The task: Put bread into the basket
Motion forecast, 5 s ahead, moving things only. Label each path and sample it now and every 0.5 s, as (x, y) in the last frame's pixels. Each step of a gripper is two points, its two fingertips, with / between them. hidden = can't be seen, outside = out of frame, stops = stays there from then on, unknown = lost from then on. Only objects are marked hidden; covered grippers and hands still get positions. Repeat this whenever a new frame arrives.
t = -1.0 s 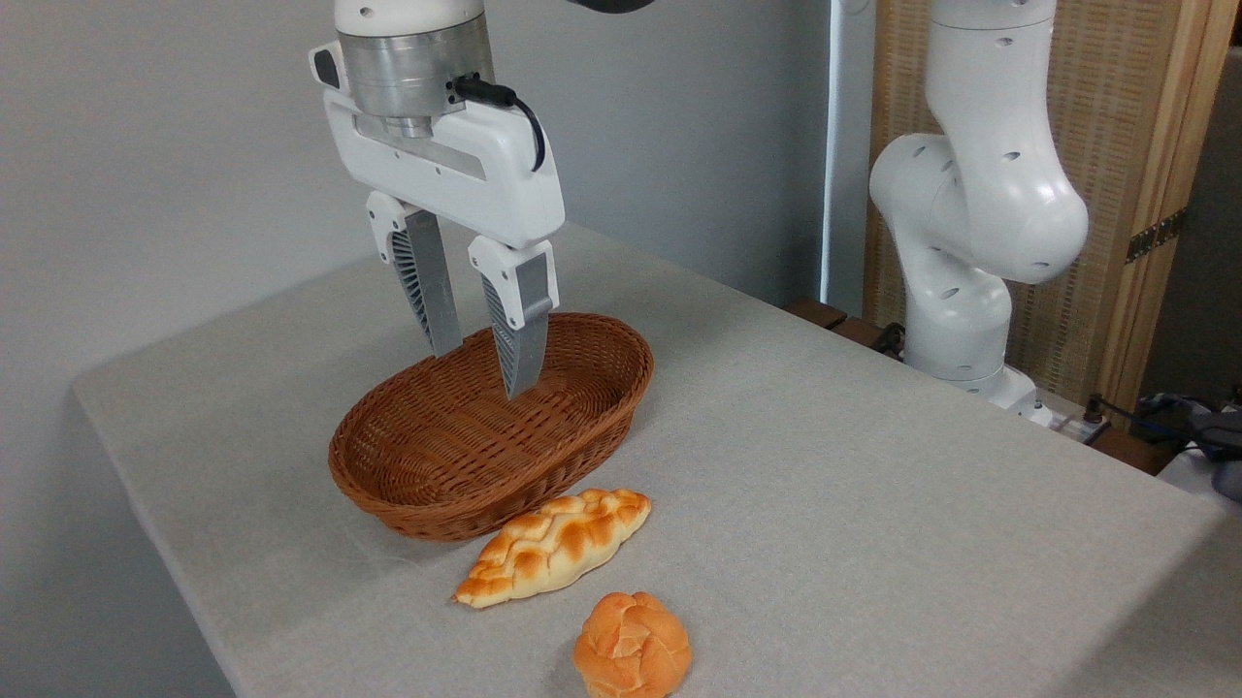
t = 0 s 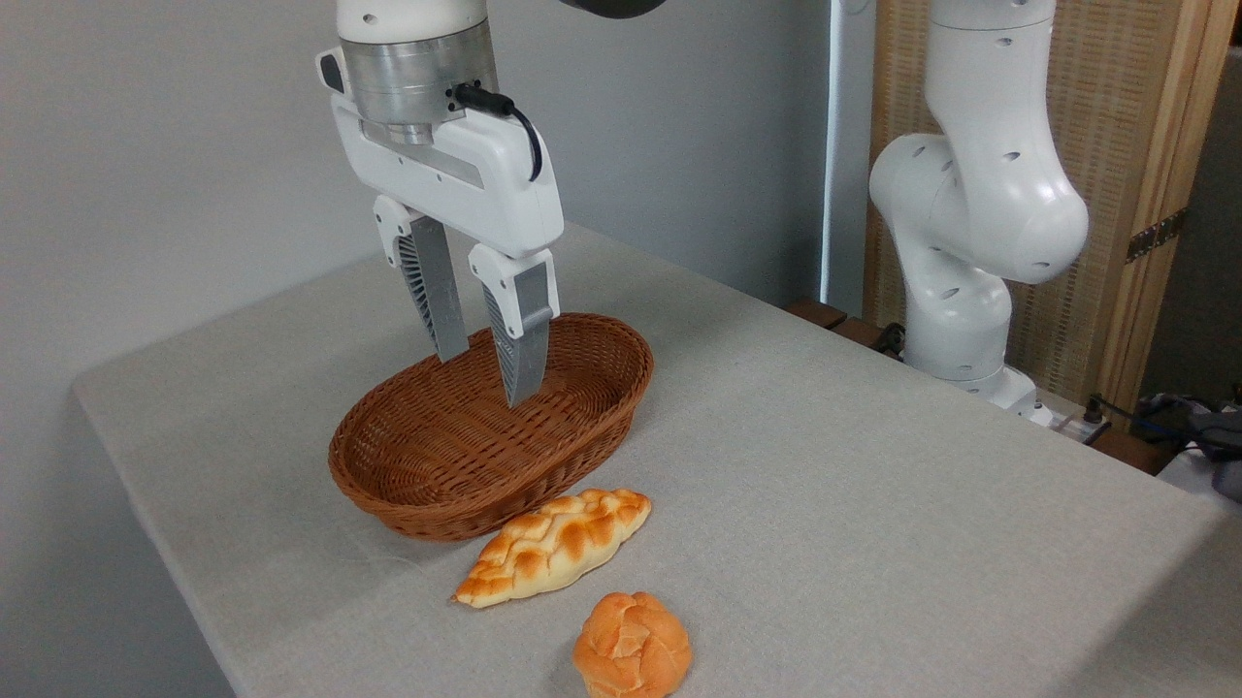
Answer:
robot gripper: (452, 359)/(520, 403) (454, 361)/(521, 406) (454, 363)/(522, 407) (460, 369)/(532, 413) (475, 384)/(554, 429) (489, 412)/(572, 458) (504, 461)/(589, 508) (541, 519)/(621, 575) (571, 556)/(650, 619) (582, 580)/(662, 644) (607, 603)/(685, 663)

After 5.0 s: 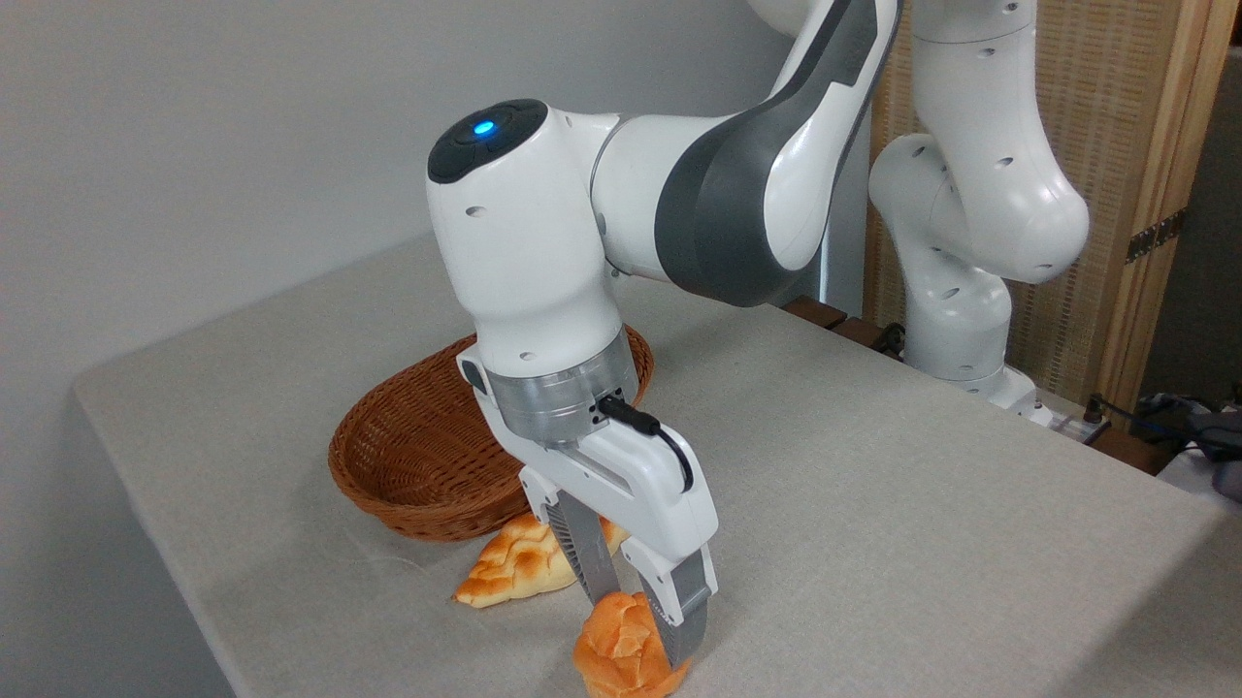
round orange bread roll: (633, 648) (629, 650) (629, 648) (630, 649) (631, 650) (604, 631) (529, 558) (451, 469) (444, 400) (462, 401) (486, 448)
robot gripper: (607, 603)/(685, 663) (602, 622)/(677, 681) (606, 622)/(682, 681) (612, 625)/(669, 670) (613, 625)/(664, 665) (587, 603)/(640, 640) (512, 531)/(565, 566) (441, 445)/(486, 477) (436, 378)/(472, 410) (450, 380)/(491, 415) (450, 378)/(496, 423)

